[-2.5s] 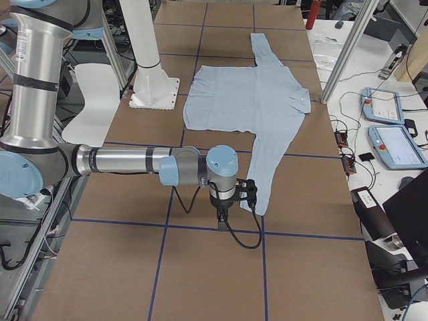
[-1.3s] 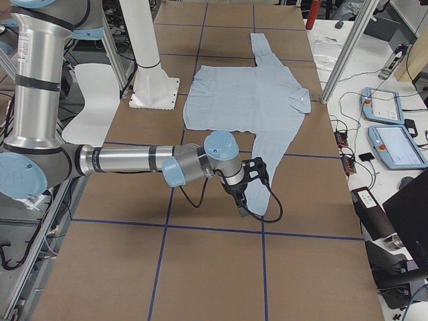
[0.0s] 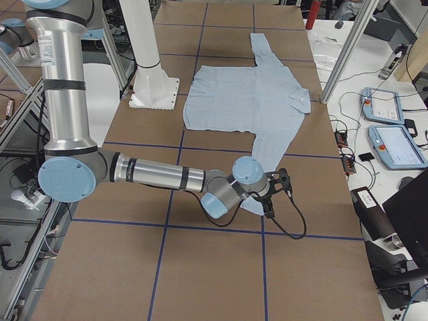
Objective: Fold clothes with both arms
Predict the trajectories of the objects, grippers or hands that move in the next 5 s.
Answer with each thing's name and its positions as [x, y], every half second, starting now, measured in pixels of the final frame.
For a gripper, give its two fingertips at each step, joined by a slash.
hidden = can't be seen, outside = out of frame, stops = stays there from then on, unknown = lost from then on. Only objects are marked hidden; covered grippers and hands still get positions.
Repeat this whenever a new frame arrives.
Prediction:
robot's right gripper: [264, 190]/[270, 211] [267, 191]/[273, 209] [262, 199]/[267, 212] [260, 208]/[264, 219] [263, 210]/[264, 215] [262, 210]/[264, 215] [262, 212]/[263, 215] [264, 212]/[264, 212] [273, 185]/[273, 185] [279, 141]/[279, 141] [279, 99]/[279, 99]

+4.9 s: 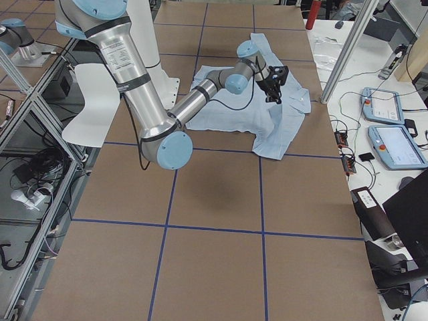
robot's left gripper: outside outside outside outside outside outside [262, 4]/[258, 10] [259, 17]/[258, 21] [256, 27]/[256, 30] [254, 32]/[253, 35] [253, 33]/[252, 36]
robot's right gripper: [280, 104]/[280, 104] [281, 77]/[281, 77] [278, 64]/[278, 64] [272, 65]/[271, 67] [276, 52]/[272, 61] [286, 54]/[283, 65] [294, 68]/[295, 80] [297, 91]/[301, 106] [294, 100]/[300, 116] stops

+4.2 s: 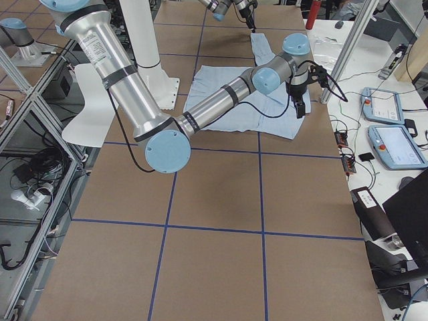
robot's left gripper: [255, 30]/[255, 33] [253, 32]/[253, 36] [253, 33]/[252, 37] [252, 35]/[252, 36] [253, 36]/[253, 36] [266, 35]/[266, 35] [275, 53]/[275, 53] [275, 75]/[275, 75] [270, 87]/[270, 87] [258, 100]/[258, 100] [253, 104]/[251, 106]

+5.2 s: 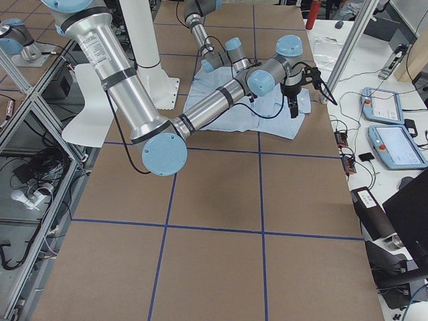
robot's left gripper: [255, 101]/[252, 104] [261, 82]/[256, 87] [248, 58]/[242, 63] [220, 53]/[217, 57] [204, 59]/[202, 64] [202, 67]/[202, 70] [202, 67]/[201, 69] [201, 66]/[201, 68] [201, 66]/[201, 69] [203, 67]/[203, 70] [204, 70]/[204, 72]
robot's right gripper: [291, 101]/[294, 117] [278, 92]/[279, 107] [241, 92]/[239, 107] [210, 102]/[206, 116] [204, 101]/[200, 115] stops

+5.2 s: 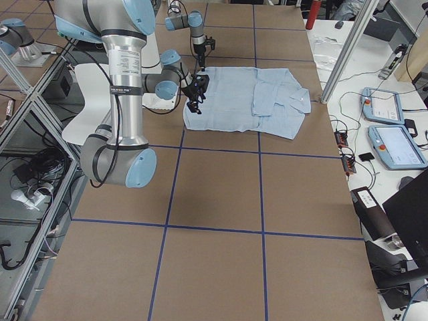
robot's right gripper: [205, 100]/[201, 113] [205, 100]/[201, 113] [204, 100]/[200, 114] [202, 102]/[198, 117] [197, 113]/[193, 124] [194, 122]/[192, 129] [191, 125]/[189, 130] [190, 126]/[188, 131] [189, 126]/[188, 130] [189, 125]/[188, 129] [190, 124]/[189, 125]

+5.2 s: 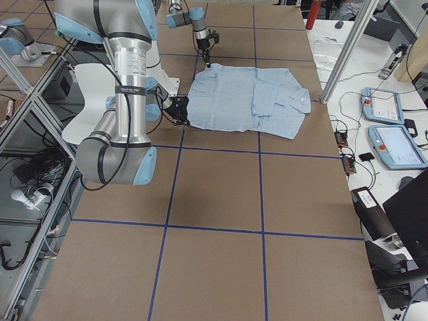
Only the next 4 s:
light blue long-sleeved shirt: [245, 100] [238, 97] [231, 93] [226, 91] [235, 95] [241, 98] stops
robot's left gripper: [210, 68]/[210, 68] [208, 63]/[208, 63] [194, 42]/[194, 42] [192, 33]/[192, 33] [222, 47]/[222, 47] [242, 50]/[242, 50] [253, 61]/[253, 61] [258, 70]/[259, 70] [265, 65]/[265, 66]
robot's right gripper: [190, 124]/[190, 124] [190, 115]/[190, 115] [176, 94]/[176, 94] [179, 85]/[179, 85] [204, 80]/[204, 80] [235, 85]/[235, 85] [256, 107]/[256, 107] [261, 119]/[261, 119] [264, 119]/[264, 119]

